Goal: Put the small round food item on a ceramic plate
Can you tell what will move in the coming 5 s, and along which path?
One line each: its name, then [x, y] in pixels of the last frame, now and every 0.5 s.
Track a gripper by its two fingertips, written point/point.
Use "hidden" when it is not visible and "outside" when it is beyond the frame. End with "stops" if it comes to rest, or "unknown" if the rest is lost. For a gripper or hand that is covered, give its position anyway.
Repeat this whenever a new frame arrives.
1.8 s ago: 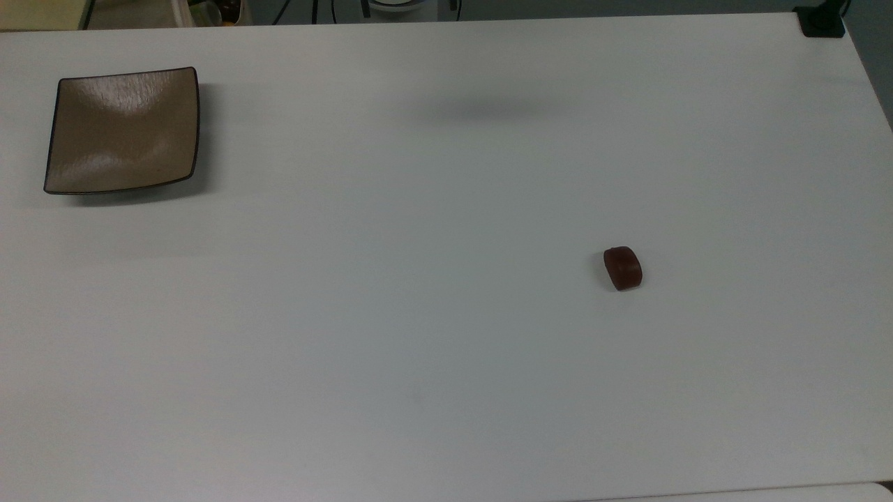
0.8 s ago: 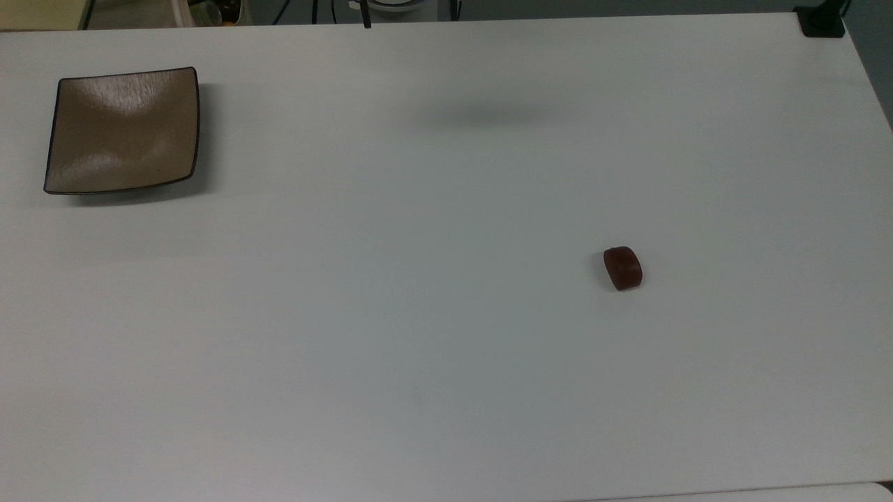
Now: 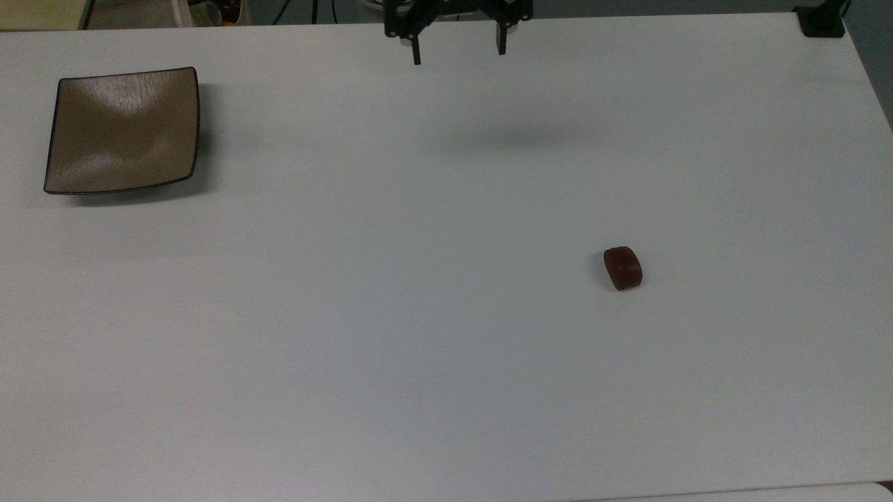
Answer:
small reddish-brown food piece: [622, 268] [622, 268] [622, 268] [622, 268] [622, 268] [622, 268] [622, 268] [622, 268] [624, 266] [625, 245] [567, 162]
gripper: [420, 60]/[497, 52] [491, 86]/[568, 77] [549, 145]/[623, 138] [577, 208]/[646, 205] [587, 242]/[650, 240] [594, 258]/[655, 254] [594, 267]/[653, 262] [599, 272]/[640, 269] [610, 273]/[628, 272] [623, 256]/[641, 254] [555, 173]/[577, 174]

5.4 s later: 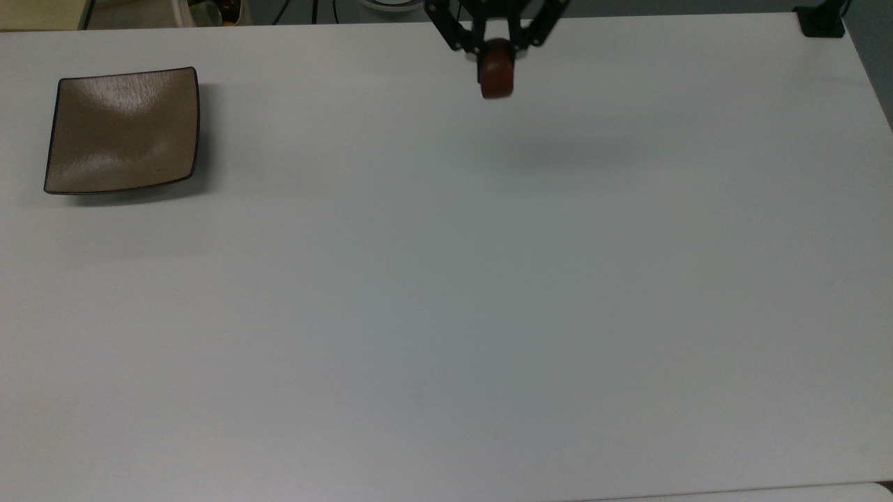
small reddish-brown food piece: [495, 68] [417, 45] [252, 34] [154, 54] [132, 108] [122, 116] [123, 125] [132, 133] stops
gripper: [485, 82]/[509, 81] [405, 56]/[430, 52] [245, 48]/[271, 45] [147, 61]/[171, 58] [130, 113]/[151, 111] [115, 121]/[137, 118] [116, 130]/[138, 128] [117, 133]/[148, 130] [97, 122]/[160, 117] [133, 58]/[207, 62] [243, 7]/[321, 6]

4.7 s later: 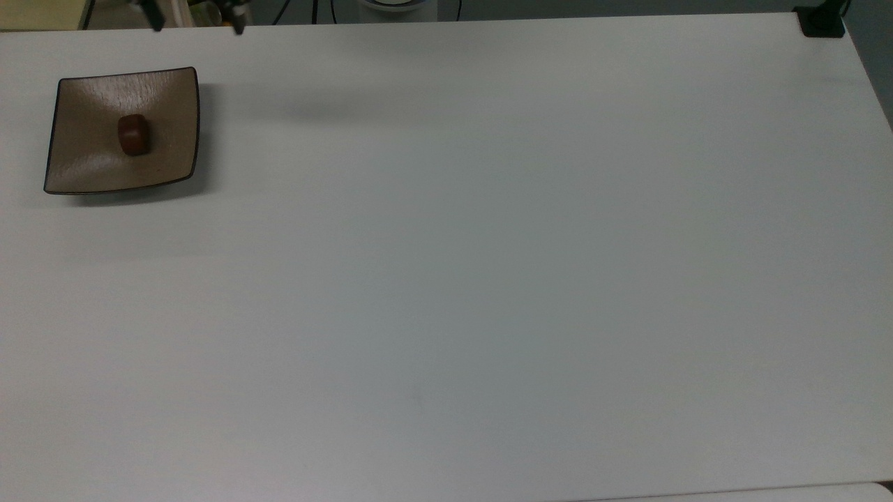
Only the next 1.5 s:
gripper: [160, 30]/[235, 34] [283, 12]/[362, 9] [358, 41]/[434, 32] [349, 62]/[424, 45]

